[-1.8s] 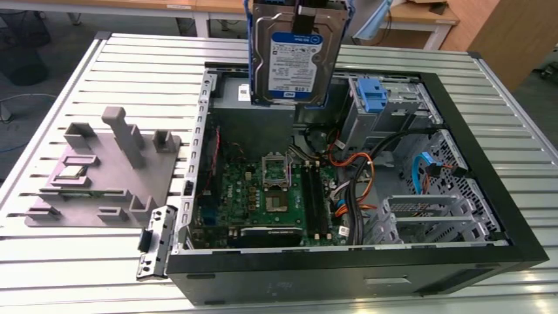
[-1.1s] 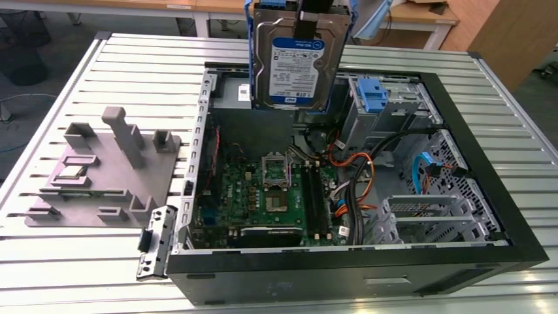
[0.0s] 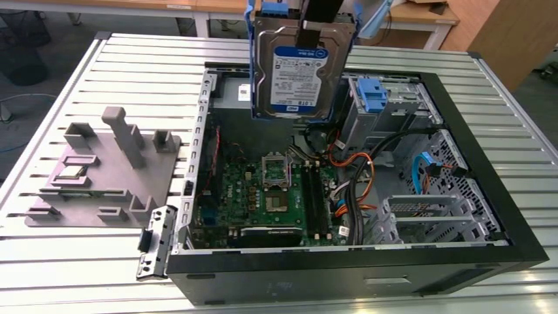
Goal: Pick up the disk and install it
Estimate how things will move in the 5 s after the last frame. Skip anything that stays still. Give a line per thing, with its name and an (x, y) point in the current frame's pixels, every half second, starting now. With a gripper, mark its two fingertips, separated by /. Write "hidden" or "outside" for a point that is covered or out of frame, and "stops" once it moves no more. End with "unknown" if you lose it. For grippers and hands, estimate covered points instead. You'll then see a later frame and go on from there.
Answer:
hard disk in blue caddy: (301, 64) (303, 68) (304, 72) (306, 77) (308, 82) (310, 87) (312, 93) (313, 94) (315, 94) (318, 94) (329, 95)
black robot gripper: (307, 48)/(305, 39) (309, 53)/(307, 44) (311, 58)/(309, 49) (312, 64)/(310, 54) (314, 69)/(312, 59) (316, 75)/(314, 65) (318, 81)/(317, 71) (319, 82)/(317, 72) (321, 83)/(319, 73) (325, 84)/(323, 73) (337, 84)/(334, 73)

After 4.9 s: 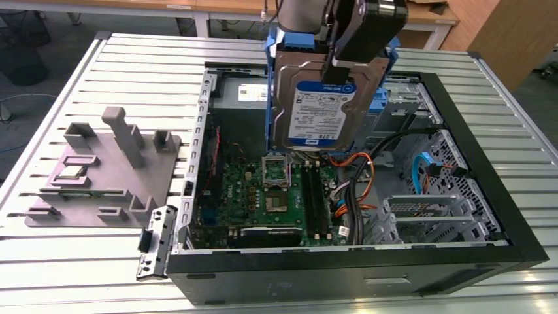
hard disk in blue caddy: (327, 95) (335, 95) (343, 95) (352, 96) (354, 99) (355, 102) (358, 108) (360, 115) (362, 120) (364, 123) (370, 123)
black robot gripper: (335, 84)/(332, 73) (345, 84)/(342, 74) (355, 85)/(351, 74) (364, 85)/(361, 75) (366, 89)/(363, 78) (368, 92)/(365, 81) (371, 98)/(368, 87) (374, 106)/(371, 94) (376, 111)/(373, 99) (378, 114)/(374, 102) (386, 115)/(382, 103)

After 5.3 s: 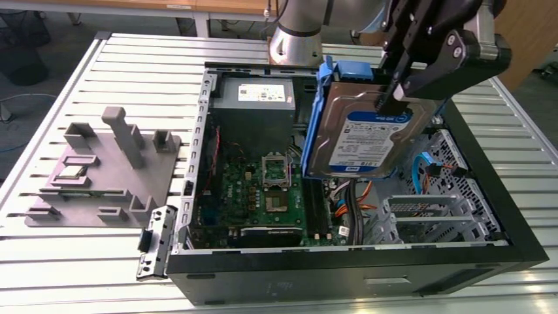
hard disk in blue caddy: (374, 123) (390, 124) (409, 125) (424, 126) (438, 128) (446, 132) (455, 136) (463, 140) (472, 144) (481, 146) (488, 147)
black robot gripper: (391, 115)/(386, 103) (409, 116)/(404, 104) (431, 117)/(426, 105) (449, 118)/(443, 106) (465, 120)/(458, 108) (476, 125)/(469, 113) (487, 130)/(480, 118) (498, 135)/(491, 123) (510, 140)/(502, 127) (521, 142)/(513, 129) (529, 143)/(521, 130)

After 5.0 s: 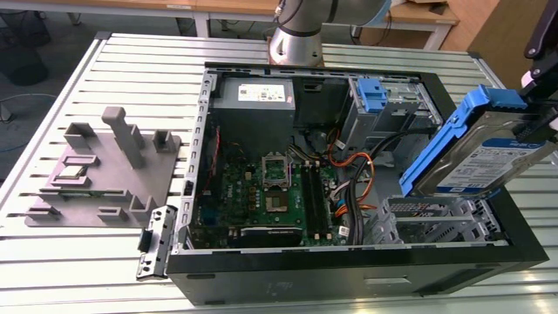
hard disk in blue caddy: (488, 147) (488, 148) (487, 150) (485, 154) (484, 157) (482, 160) (480, 162) (479, 163) (478, 164) (475, 165) (473, 167)
black robot gripper: (529, 143)/(521, 130) (529, 144)/(520, 131) (527, 147)/(518, 133) (524, 151)/(515, 138) (523, 154)/(514, 141) (521, 157)/(512, 144) (518, 160)/(510, 147) (517, 160)/(510, 147) (516, 161)/(508, 148) (512, 163)/(504, 150) (509, 165)/(502, 152)

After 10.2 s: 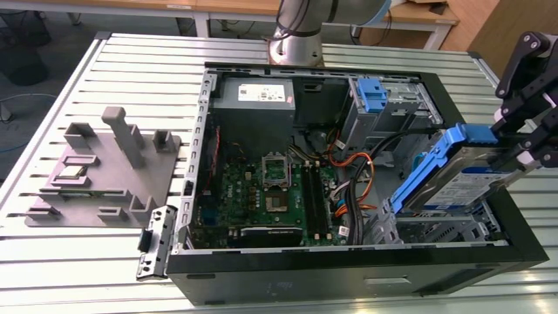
hard disk in blue caddy: (467, 172) (466, 173) (463, 176) (460, 179) (457, 182) (454, 186) (450, 190) (447, 193) (445, 195) stops
black robot gripper: (501, 172)/(493, 159) (500, 173)/(492, 160) (497, 176)/(490, 163) (493, 180)/(486, 167) (488, 183)/(481, 171) (483, 187)/(476, 175) (479, 191)/(472, 179) (475, 195)/(468, 183) (471, 198)/(464, 186) stops

